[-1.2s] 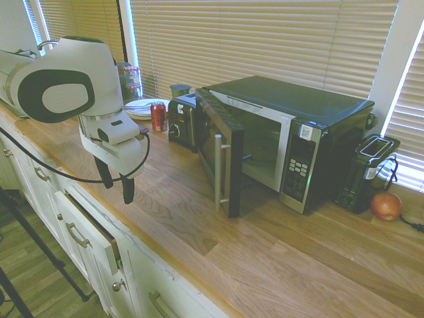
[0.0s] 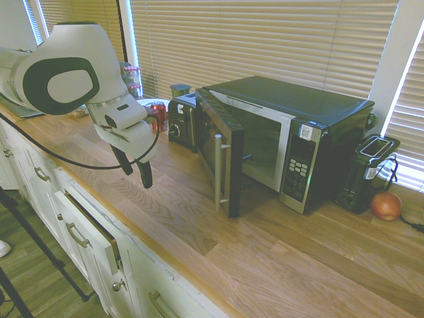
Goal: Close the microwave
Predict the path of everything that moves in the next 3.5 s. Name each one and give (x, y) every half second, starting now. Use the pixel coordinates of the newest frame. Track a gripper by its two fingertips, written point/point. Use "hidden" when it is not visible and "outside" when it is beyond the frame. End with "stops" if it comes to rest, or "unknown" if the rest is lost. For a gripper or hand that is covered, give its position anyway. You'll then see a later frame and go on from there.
black microwave door: (218, 151) (218, 151) (221, 151) (225, 150) (229, 149) (234, 146) (240, 142) (240, 142)
gripper: (154, 179)/(137, 168) (181, 147)/(164, 138) (206, 139)/(189, 130) (219, 135)/(201, 126) (232, 134)/(215, 125) (251, 132)/(233, 123) (257, 128)/(239, 120) (249, 137)/(231, 129)

